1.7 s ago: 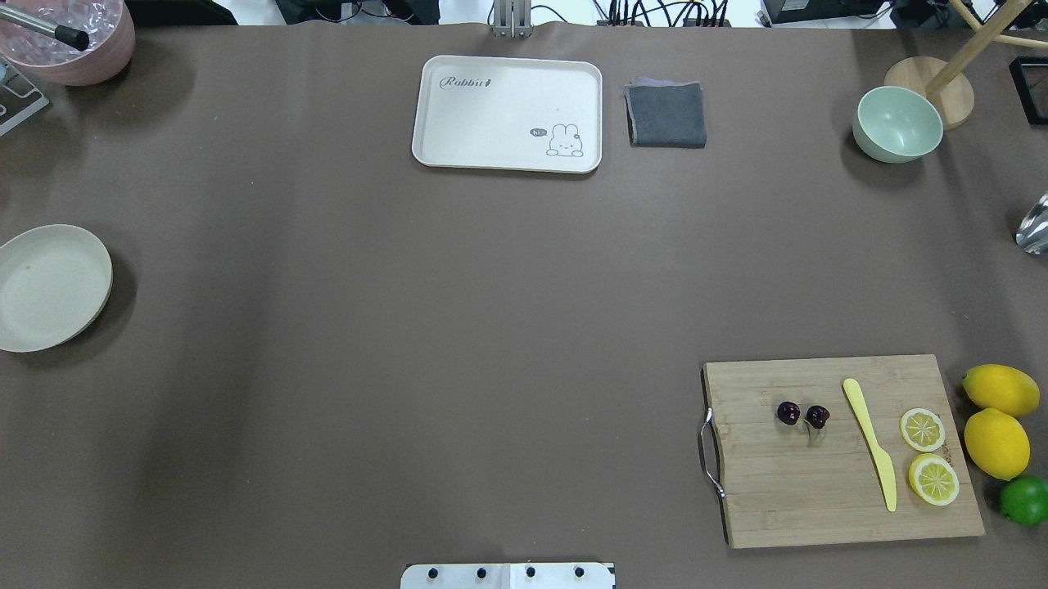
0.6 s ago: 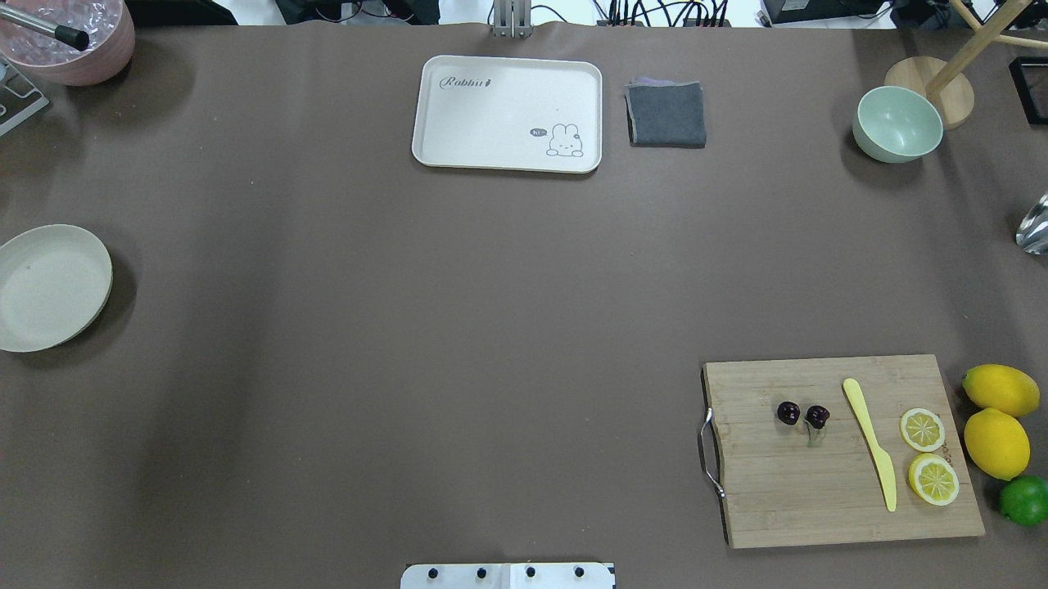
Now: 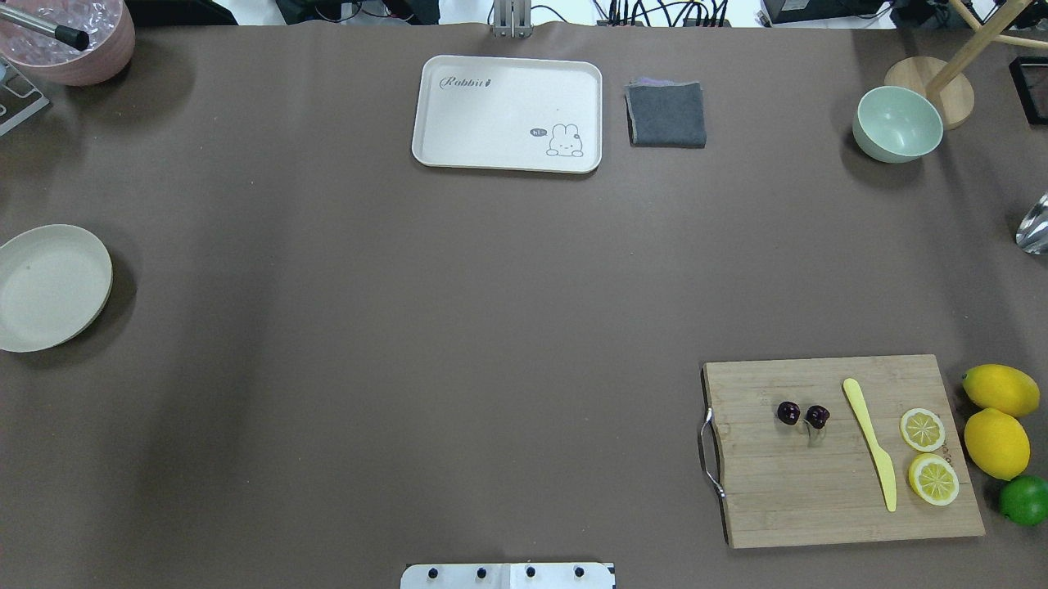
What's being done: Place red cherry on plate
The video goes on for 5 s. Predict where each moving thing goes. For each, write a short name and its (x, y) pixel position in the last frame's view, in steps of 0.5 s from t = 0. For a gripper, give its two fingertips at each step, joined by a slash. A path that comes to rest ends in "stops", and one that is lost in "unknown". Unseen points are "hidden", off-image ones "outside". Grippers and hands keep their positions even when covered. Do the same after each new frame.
robot's left gripper: outside outside outside outside outside outside outside outside/(11, 283) outside/(20, 297) outside/(15, 311) outside/(8, 313)

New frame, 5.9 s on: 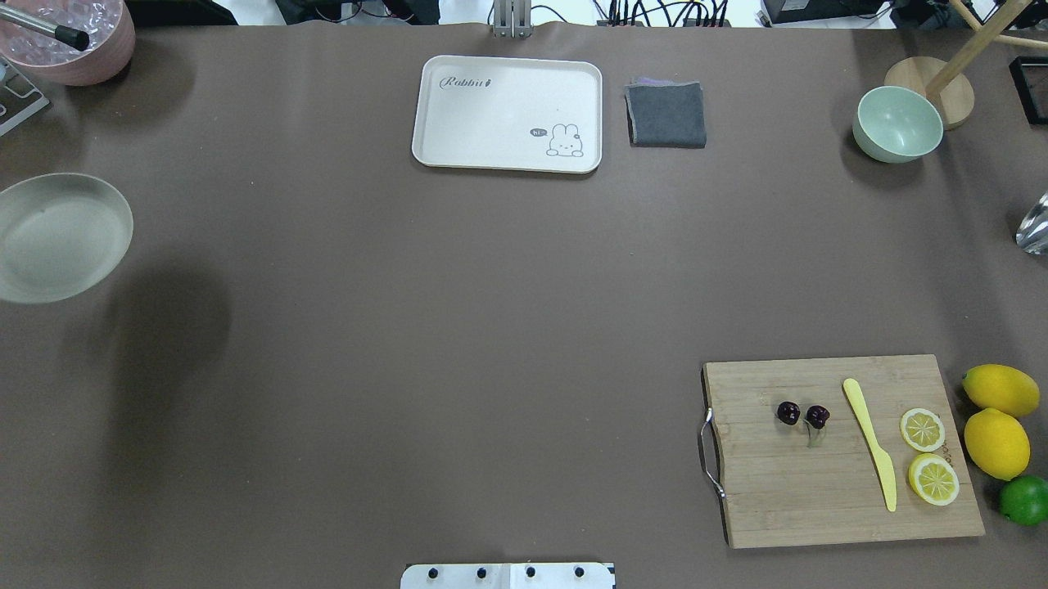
round cream plate: (52, 237) (143, 173) (307, 170) (424, 221) (464, 263) (495, 305) (506, 319) stops
robot's left gripper: outside (66, 186)/(69, 184) (240, 196)/(243, 194) (367, 249)/(370, 247) (448, 326)/(451, 325) (451, 343)/(454, 341) (421, 326)/(460, 304) (402, 304)/(456, 279) (396, 299)/(450, 275) stops
robot's right gripper: outside outside (967, 229)/(1023, 216) (846, 276)/(897, 255) (785, 310)/(836, 285) (737, 339)/(788, 315) (723, 362)/(775, 336) (754, 381)/(801, 347) (775, 406)/(818, 367) (771, 420)/(810, 382) (769, 429)/(805, 396)

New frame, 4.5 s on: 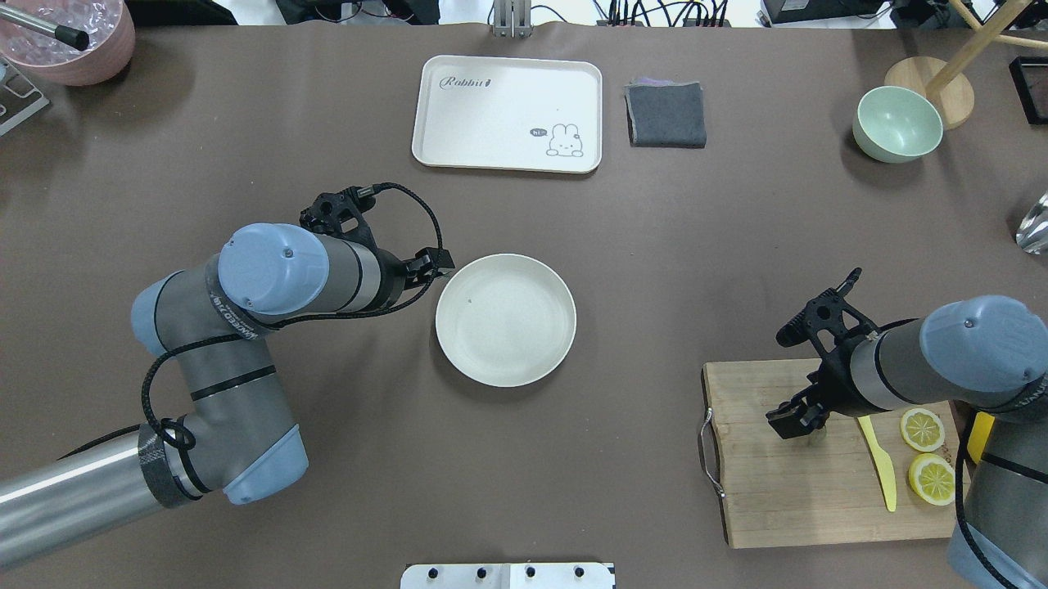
pair of dark red cherries: (802, 417) (802, 417) hidden (758, 370) (675, 342) (576, 327) (518, 326) (510, 332) stops
robot's left gripper: (395, 298)/(448, 273) (394, 297)/(448, 273) (393, 295)/(447, 271) (384, 276)/(440, 258) (332, 211)/(390, 207) (299, 201)/(357, 196) (275, 188)/(334, 184) (250, 160)/(310, 157) (176, 153)/(237, 158) outside/(27, 138) outside
robot's right gripper: (771, 420)/(810, 383) (769, 429)/(805, 396) (771, 417)/(784, 406) (738, 375)/(752, 365) (632, 335)/(649, 327) (522, 317)/(541, 311) (498, 323)/(515, 318) (477, 321)/(514, 314) (499, 264)/(568, 260) (735, 185)/(807, 177) (1028, 168)/outside

